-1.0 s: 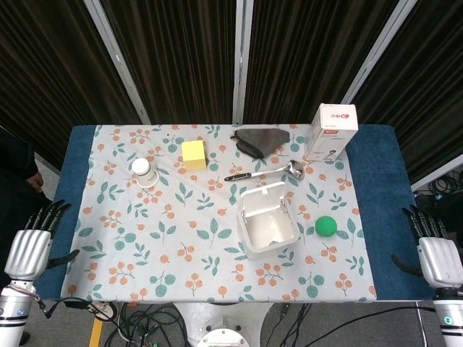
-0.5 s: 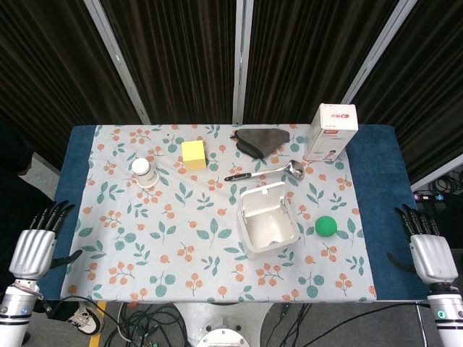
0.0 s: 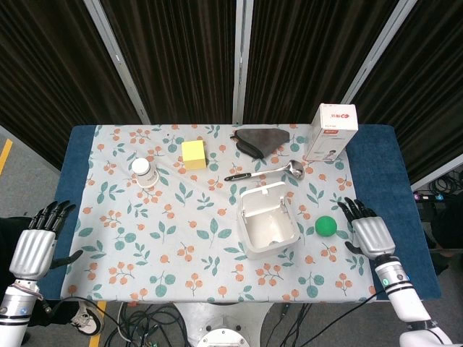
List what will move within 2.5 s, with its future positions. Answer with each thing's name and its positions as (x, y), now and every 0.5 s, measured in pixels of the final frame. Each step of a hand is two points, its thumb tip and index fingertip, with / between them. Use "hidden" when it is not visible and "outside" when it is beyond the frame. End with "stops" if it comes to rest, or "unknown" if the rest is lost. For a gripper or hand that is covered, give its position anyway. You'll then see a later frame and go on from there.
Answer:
green ball: (326, 226) (326, 226) (327, 227) (318, 222) (284, 226) (269, 223)
right robot hand: (346, 243)/(339, 202) (328, 243)/(316, 208) (323, 238)/(316, 215) (314, 234)/(306, 211) (289, 240)/(277, 216) (310, 239)/(298, 204)

